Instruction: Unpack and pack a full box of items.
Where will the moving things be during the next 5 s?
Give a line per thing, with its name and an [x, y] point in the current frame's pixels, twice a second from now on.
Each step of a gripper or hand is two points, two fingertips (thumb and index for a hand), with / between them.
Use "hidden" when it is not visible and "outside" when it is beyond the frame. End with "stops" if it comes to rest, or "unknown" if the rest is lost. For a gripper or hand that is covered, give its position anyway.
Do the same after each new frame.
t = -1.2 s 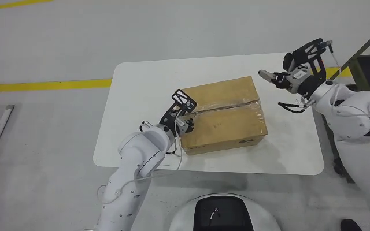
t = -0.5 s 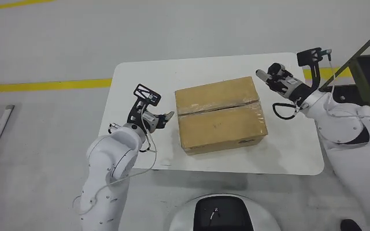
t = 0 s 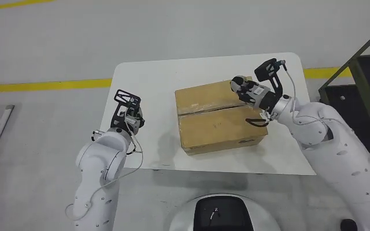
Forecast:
robot's left gripper: [139, 108]/[140, 108] [127, 104]/[155, 116] [122, 104]/[158, 118] [122, 104]/[158, 118] [122, 104]/[158, 118] [122, 104]/[158, 118] [122, 104]/[158, 118] [122, 104]/[158, 118] [122, 104]/[158, 118] [105, 106]/[143, 116] [104, 106]/[142, 116]
robot's right gripper: [230, 83]/[230, 82] [198, 99]/[198, 99] [192, 113]/[192, 112] [204, 102]/[205, 102] [216, 104]/[216, 104] [222, 101]/[222, 100] [233, 102]/[233, 102] [242, 91]/[242, 91] [244, 90]/[244, 89] [193, 95]/[194, 94] [184, 104]/[184, 104]

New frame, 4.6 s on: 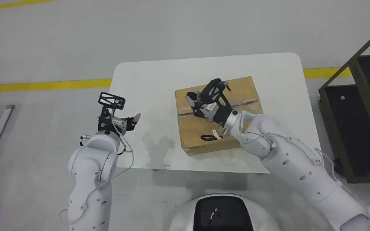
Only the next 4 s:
brown cardboard box: [220, 115] [220, 115] [220, 115] [220, 115] [220, 115] [220, 115] [215, 116] [209, 117] [206, 117]
robot's left gripper: [104, 106]/[142, 116] [104, 106]/[142, 116] [104, 106]/[142, 116] [104, 106]/[142, 116] [104, 106]/[142, 116] [104, 106]/[142, 116] [104, 106]/[142, 116] [120, 104]/[146, 110] [140, 116]/[141, 116]
robot's right gripper: [186, 96]/[186, 96] [189, 103]/[189, 103] [209, 105]/[209, 105] [232, 101]/[232, 101] [251, 97]/[251, 97] [280, 84]/[280, 84] [257, 113]/[257, 113] [262, 94]/[262, 94] [275, 112]/[275, 112]

